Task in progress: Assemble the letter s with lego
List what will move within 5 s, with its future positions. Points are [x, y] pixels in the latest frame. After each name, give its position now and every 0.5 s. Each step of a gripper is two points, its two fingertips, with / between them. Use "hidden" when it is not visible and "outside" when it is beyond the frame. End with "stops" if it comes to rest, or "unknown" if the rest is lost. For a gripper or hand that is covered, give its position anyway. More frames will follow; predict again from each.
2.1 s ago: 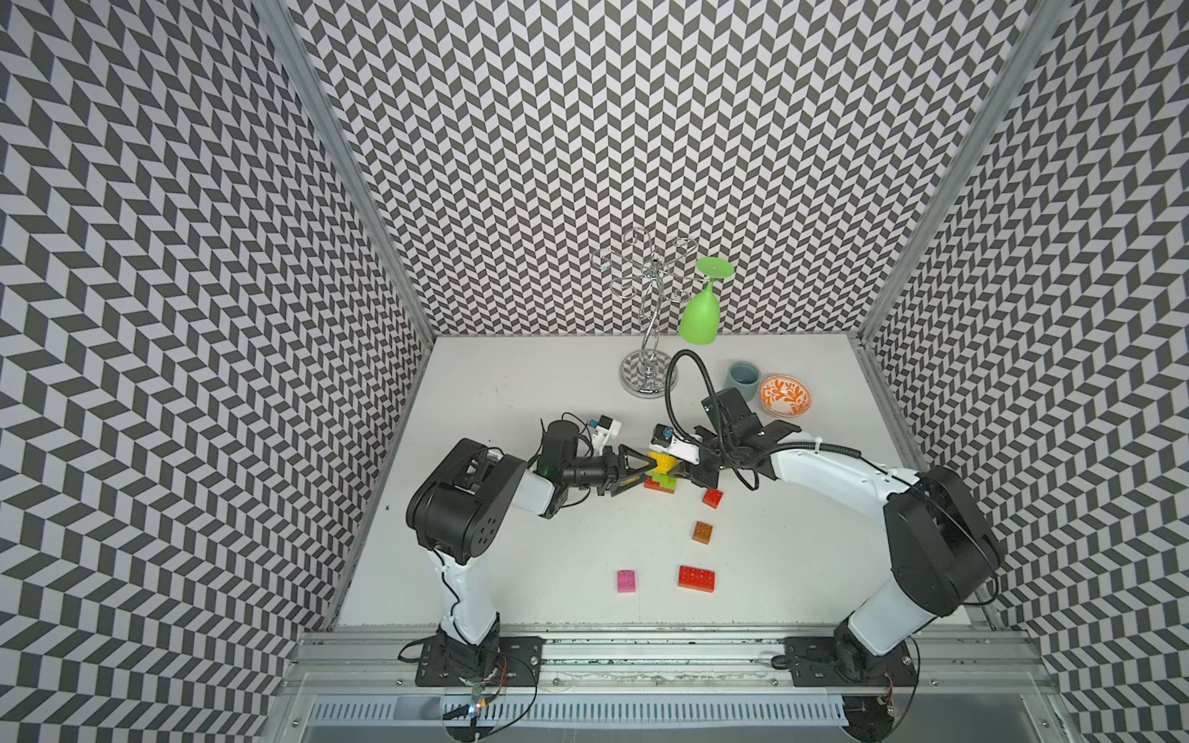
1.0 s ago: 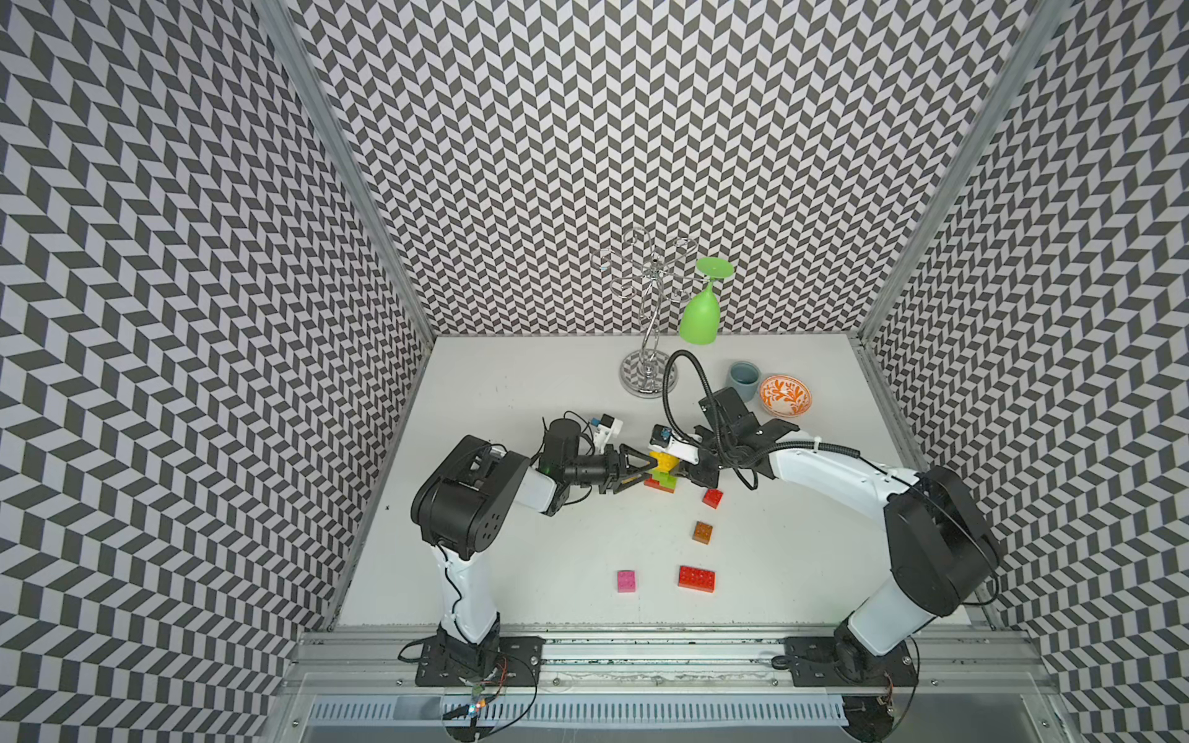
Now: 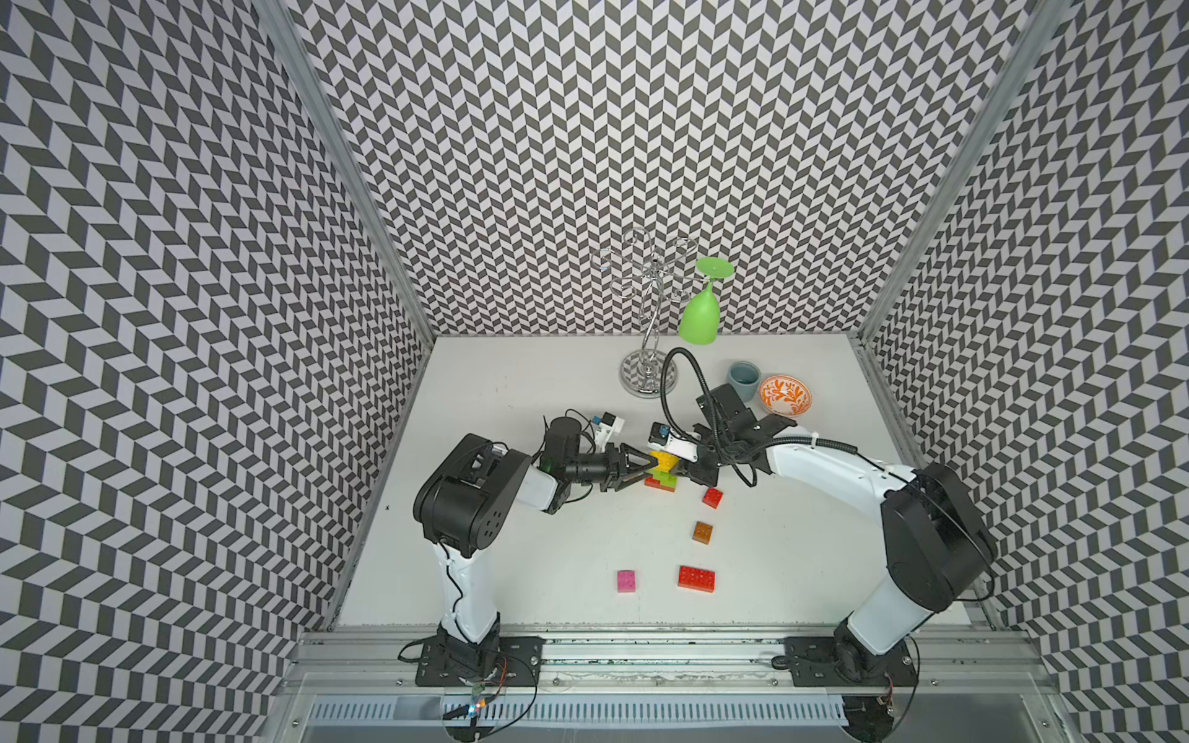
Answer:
left gripper: [650, 476]/[658, 461] [651, 475]/[658, 461] [651, 474]/[658, 462] [652, 474]/[658, 463] [643, 466]/[654, 452] [634, 458]/[650, 441] [628, 462]/[646, 443] [644, 468]/[656, 452] stops
right gripper: [674, 470]/[676, 455] [674, 470]/[676, 455] [674, 470]/[676, 455] [674, 470]/[676, 455] [676, 475]/[686, 459] [677, 481]/[696, 463] [682, 502]/[705, 482] stops

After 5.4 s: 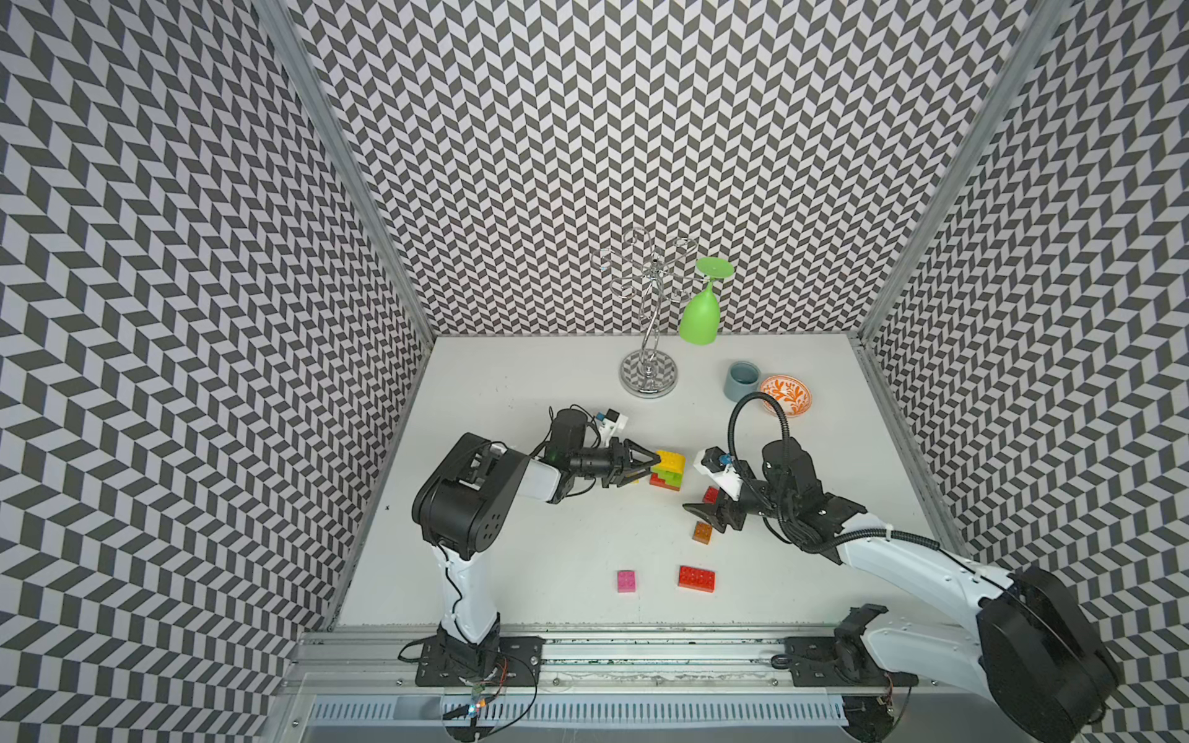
long yellow lego brick: [669, 461] [671, 459] [671, 459] [671, 459] [671, 459] [671, 459] [670, 459] [668, 462] [667, 464] [665, 465] [647, 442]
green and red lego stack: [665, 477] [667, 477] [669, 477] [669, 477] [669, 477] [669, 477] [668, 478] [667, 479] [665, 480] [663, 481] [644, 460]
left gripper: [652, 472]/[661, 459] [654, 470]/[661, 459] [654, 472]/[661, 459] [637, 455]/[652, 436] [598, 443]/[617, 421] [559, 440]/[579, 416] stops
right gripper: [682, 505]/[706, 485] [682, 505]/[706, 485] [682, 503]/[706, 485] [684, 503]/[707, 486] [679, 500]/[703, 487] [668, 495]/[694, 486] [661, 490]/[685, 479] [661, 489]/[682, 478] [660, 488]/[679, 477] [660, 487]/[676, 476] [645, 467]/[658, 455]

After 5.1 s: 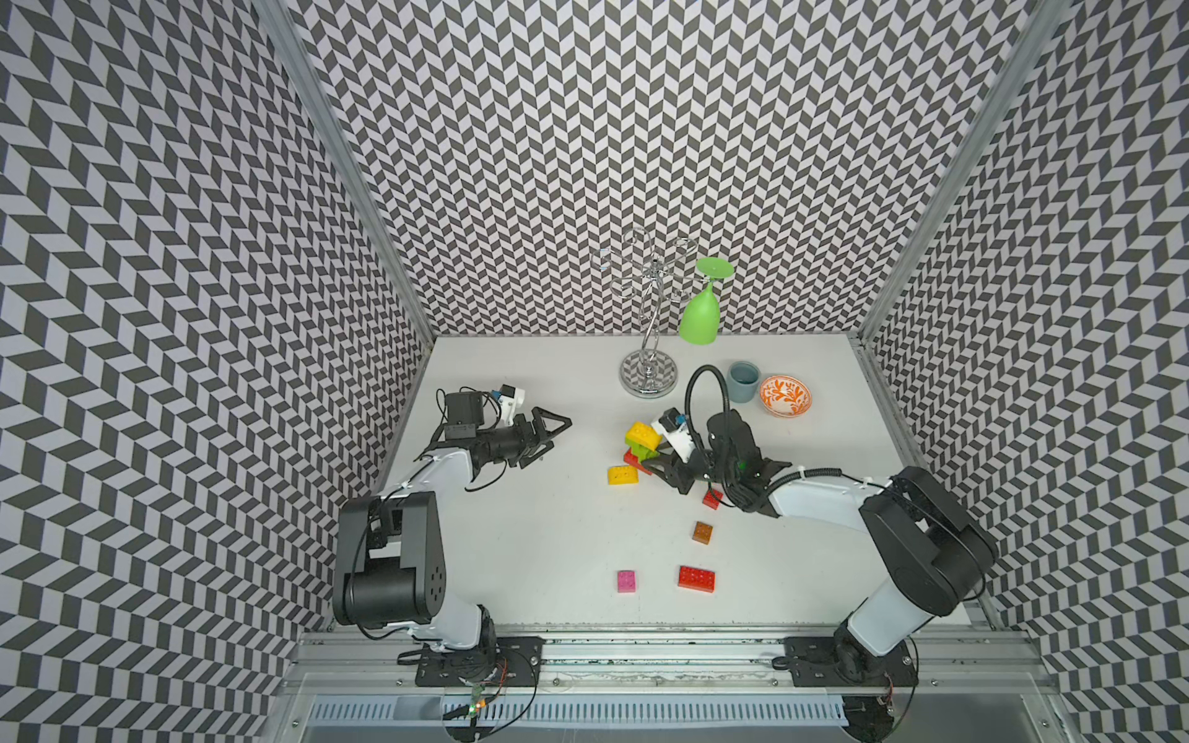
long yellow lego brick: [643, 437] [611, 411] [558, 423] [554, 438] stops
green and red lego stack: [639, 455] [609, 437] [560, 448] [555, 461] [556, 466] [564, 466] stops
left gripper: [554, 444]/[572, 422] [537, 429]/[554, 407] [518, 413]/[537, 389] [516, 415]/[536, 392] [515, 416]/[535, 394] [515, 418]/[535, 395] [515, 421]/[532, 398] [596, 495]/[608, 474] [699, 587]/[704, 567] [693, 584]/[699, 568] [679, 568]/[684, 552]
right gripper: [641, 463]/[654, 450] [613, 444]/[621, 431] [562, 452]/[568, 439] [557, 465]/[563, 452] [556, 467]/[564, 452] [558, 461]/[571, 441] [577, 456]/[589, 434] [673, 439]/[681, 415] [786, 420]/[790, 394] [784, 434]/[783, 405] [781, 437]/[778, 408]

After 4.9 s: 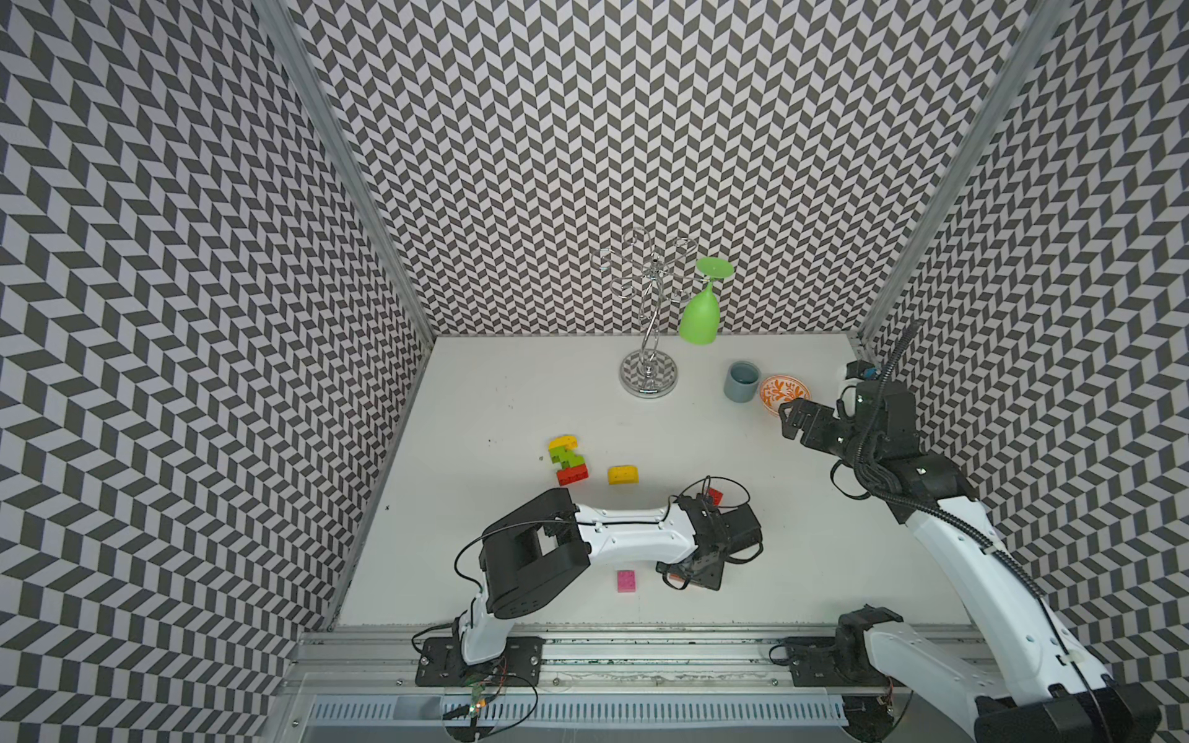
left gripper: [687, 581]/[693, 567] [646, 513]/[648, 496] [648, 505]/[650, 489] [585, 475]/[588, 458] [557, 462]/[560, 445] [552, 460]/[556, 444] stops
right gripper: [782, 437]/[780, 407] [778, 438]/[771, 412] [775, 444]/[767, 420] [718, 508]/[722, 493] [692, 534]/[701, 523] [687, 535]/[696, 524] [682, 537]/[691, 526] [675, 539]/[682, 527] [674, 532]/[682, 521] [677, 543]/[683, 531] [643, 566]/[650, 554]

